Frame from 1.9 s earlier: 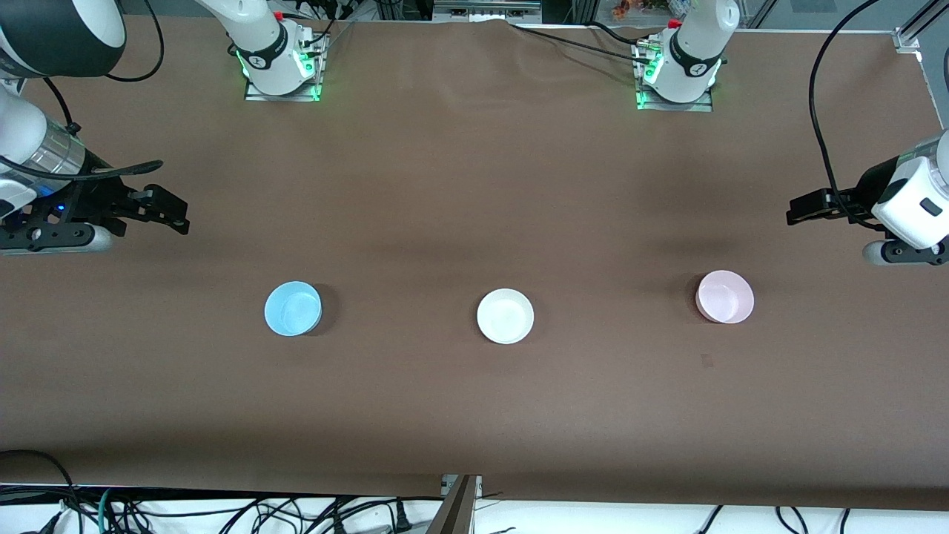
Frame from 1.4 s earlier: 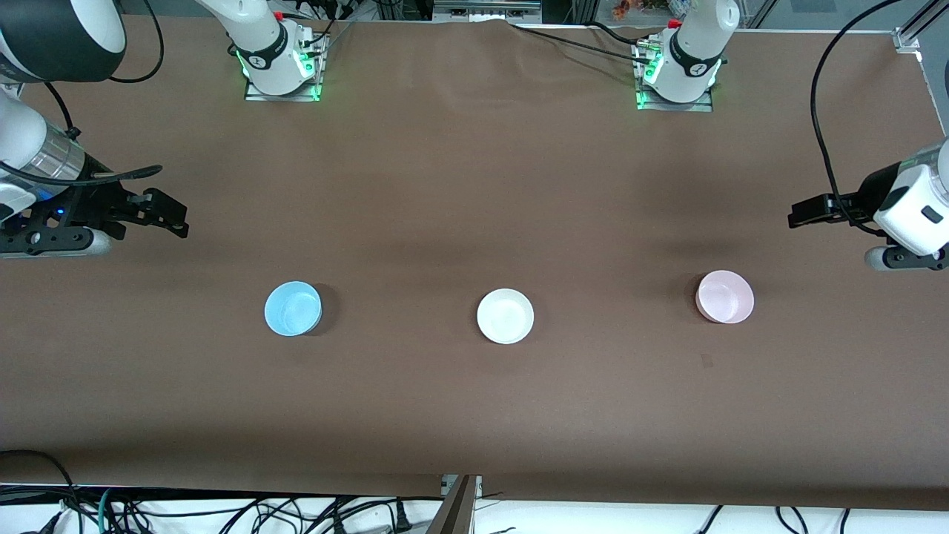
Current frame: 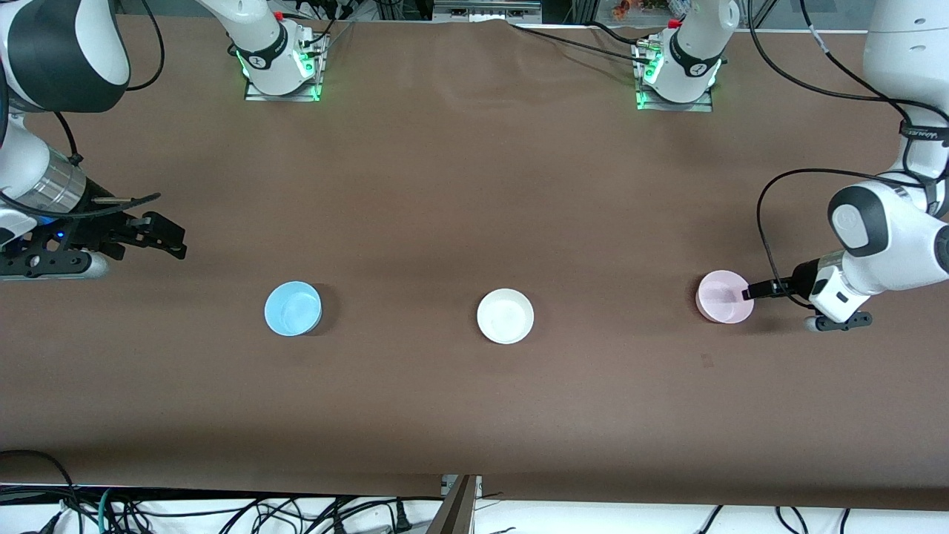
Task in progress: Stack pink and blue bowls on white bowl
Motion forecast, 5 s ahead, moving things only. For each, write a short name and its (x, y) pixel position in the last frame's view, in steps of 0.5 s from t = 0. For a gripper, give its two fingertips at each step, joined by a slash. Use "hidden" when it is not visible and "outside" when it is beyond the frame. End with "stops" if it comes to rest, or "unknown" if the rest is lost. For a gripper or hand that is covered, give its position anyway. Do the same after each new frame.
pink bowl: (725, 297) (725, 297) (723, 297) (709, 308) (644, 318) (550, 311) (506, 305) (503, 306) (505, 309) stops
robot's left gripper: (745, 296)/(779, 293) (735, 297)/(764, 293) (737, 296)/(745, 295) (739, 300)/(740, 300) (664, 319)/(665, 319) (564, 308)/(566, 308) (524, 300)/(525, 300) (526, 303)/(527, 303) (526, 303)/(527, 303) (531, 311)/(532, 311) (530, 311)/(531, 311)
robot's right gripper: (124, 255)/(181, 254) (123, 249)/(178, 248) (124, 243)/(180, 243) (123, 239)/(179, 239) (124, 240)/(179, 241) (101, 238)/(156, 241) (107, 244)/(161, 247) (100, 245)/(155, 246) (112, 252)/(166, 251) (107, 260)/(161, 259) (108, 262)/(162, 261)

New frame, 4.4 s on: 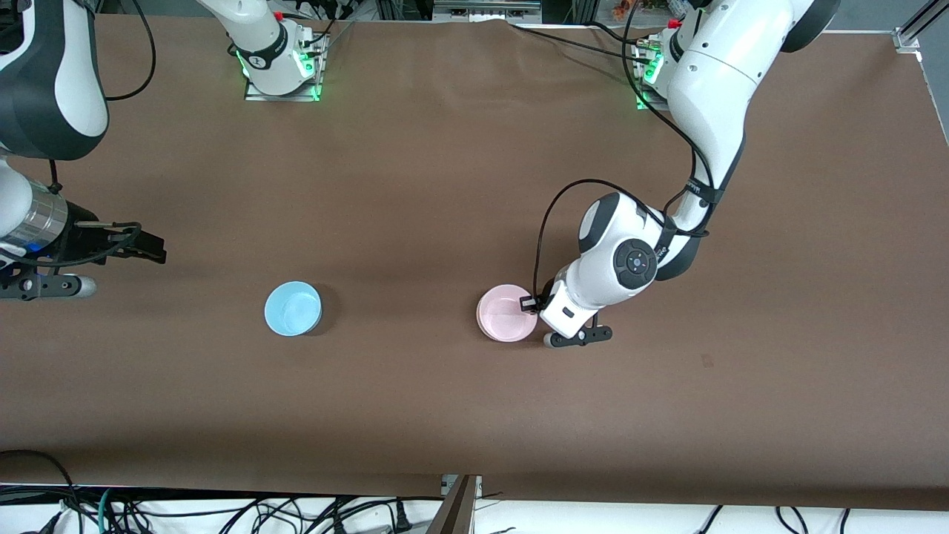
blue bowl: (294, 309) (294, 309) (294, 309) (294, 309) (294, 309) (294, 309) (295, 309) (321, 317) (399, 324) (487, 325) (506, 326)
robot's left gripper: (530, 309)/(531, 309) (531, 310)/(532, 310) (523, 315)/(539, 313) (632, 317)/(671, 301) (770, 270)/(816, 256) (791, 213)/(846, 209) (796, 209)/(853, 207) stops
robot's right gripper: (108, 259)/(162, 258) (108, 262)/(162, 260) (112, 265)/(165, 264) (142, 292)/(192, 290) (218, 334)/(260, 330) (234, 320)/(272, 316) (254, 310)/(275, 308) (283, 313)/(284, 313) (375, 305)/(376, 306) (473, 307)/(473, 308) (487, 307)/(487, 308)

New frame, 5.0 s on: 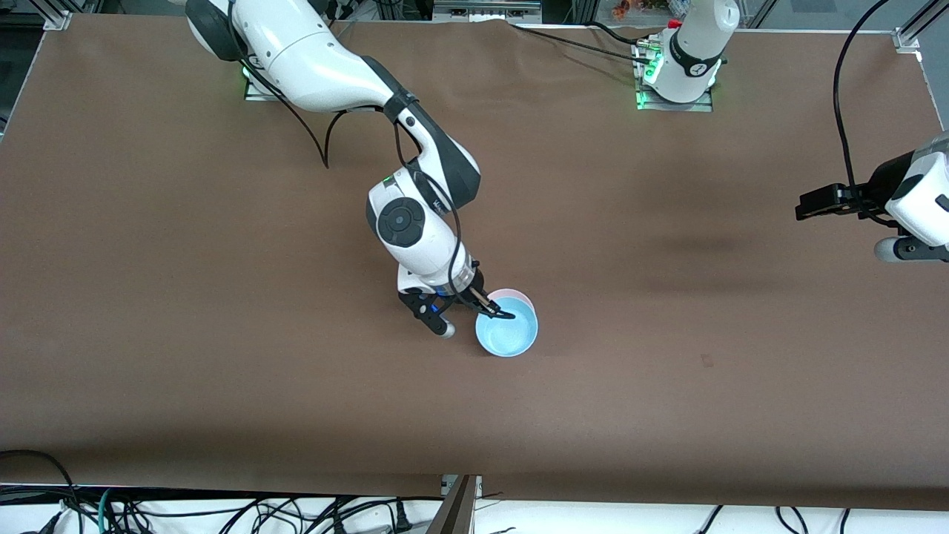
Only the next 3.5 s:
robot's right gripper: (487, 307)/(487, 308) (486, 296)/(486, 297) (486, 296)/(487, 297) (486, 297)/(486, 297) (485, 297)/(488, 299) (468, 294)/(492, 314) (369, 294)/(406, 320) (212, 251)/(260, 263)

